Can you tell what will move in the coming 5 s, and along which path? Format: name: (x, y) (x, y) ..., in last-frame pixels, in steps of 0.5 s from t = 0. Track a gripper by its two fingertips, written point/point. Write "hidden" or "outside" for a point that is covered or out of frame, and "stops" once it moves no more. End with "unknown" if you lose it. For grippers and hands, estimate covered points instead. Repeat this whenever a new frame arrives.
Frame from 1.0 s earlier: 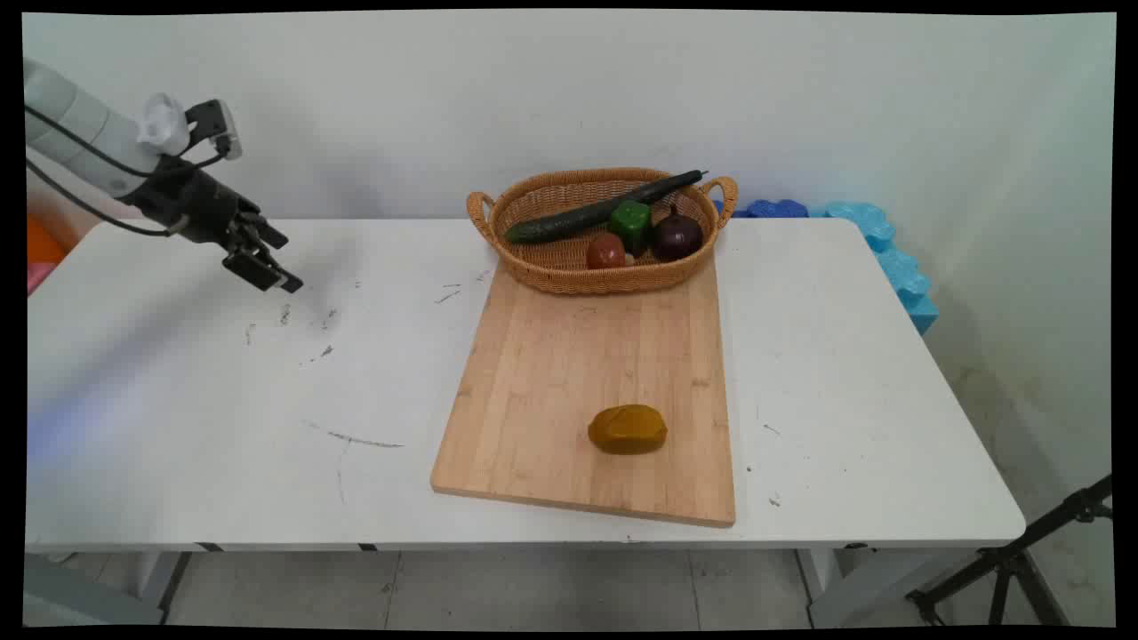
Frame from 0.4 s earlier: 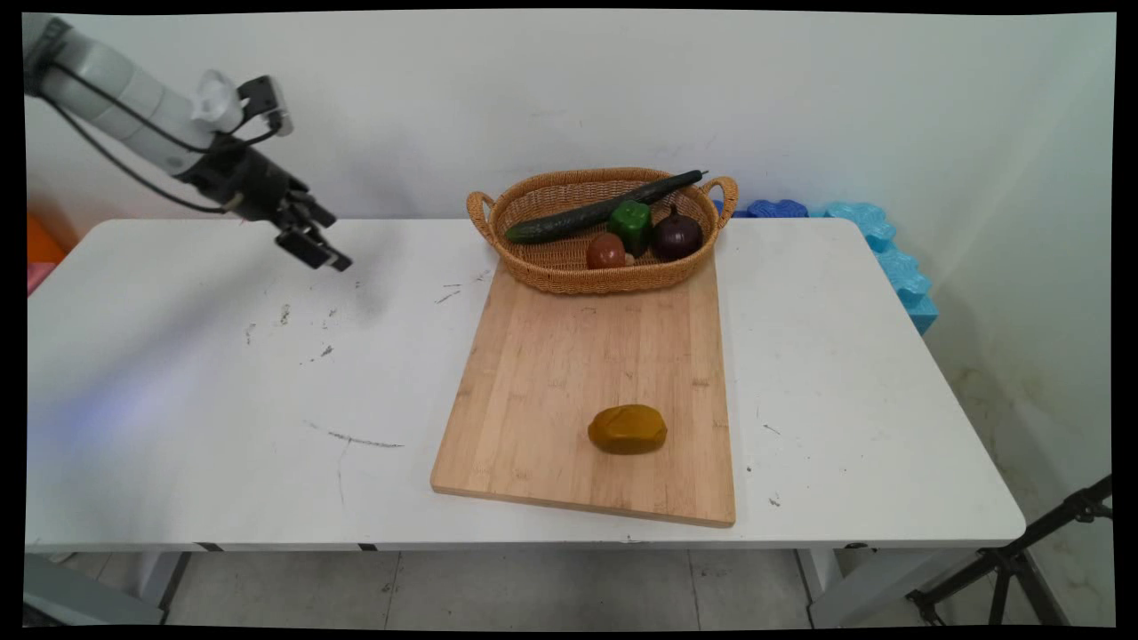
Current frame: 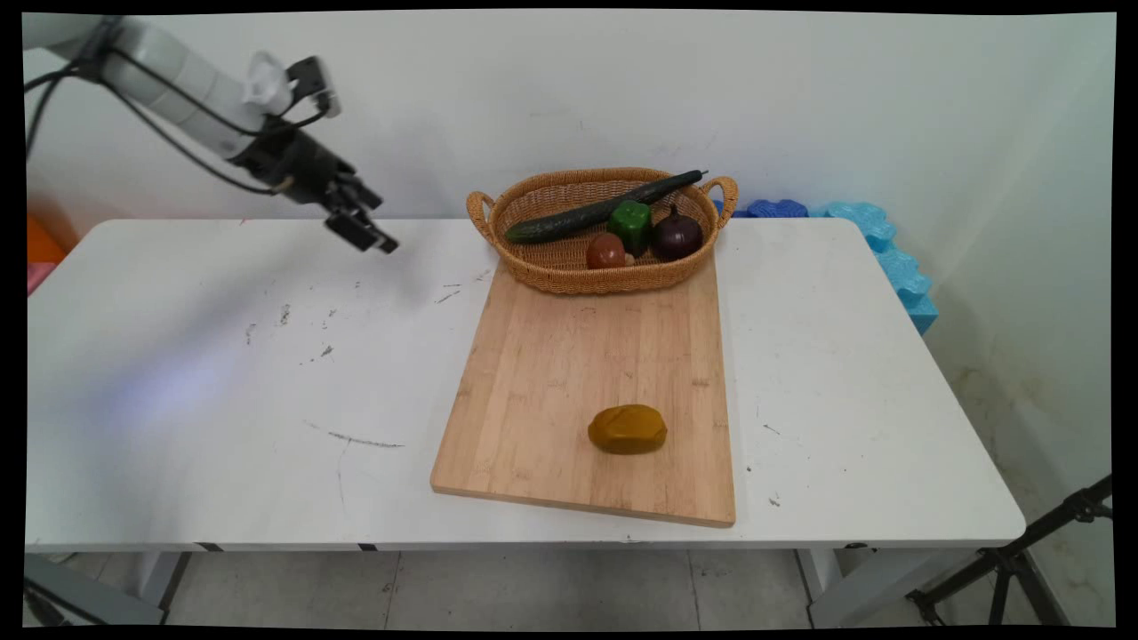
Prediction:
dark green cucumber: (605, 210) (605, 210) (605, 210) (605, 210) (605, 210) (605, 210) (605, 210) (610, 187) (617, 160) (622, 142) (621, 173)
black robot gripper: (393, 249)/(379, 203) (470, 220)/(454, 172) (530, 213)/(514, 167) (557, 225)/(545, 179) (566, 239)/(557, 193) (573, 243)/(564, 201) (573, 239)/(565, 210) (576, 216)/(569, 189) (582, 193)/(576, 166) (585, 178)/(581, 151) (578, 206)/(574, 176)

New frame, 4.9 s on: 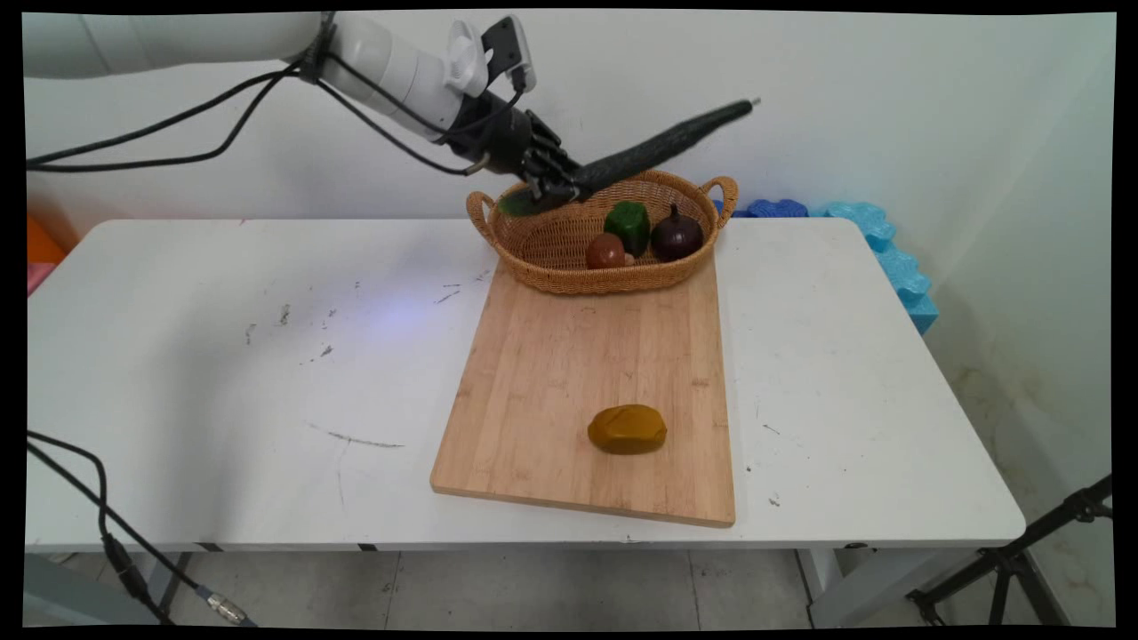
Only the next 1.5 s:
dark green cucumber: (622, 165) (612, 222) (605, 281) (602, 319)
black robot gripper: (580, 199)/(576, 169) (565, 252)/(564, 224) (562, 308)/(562, 279) (563, 344)/(562, 313)

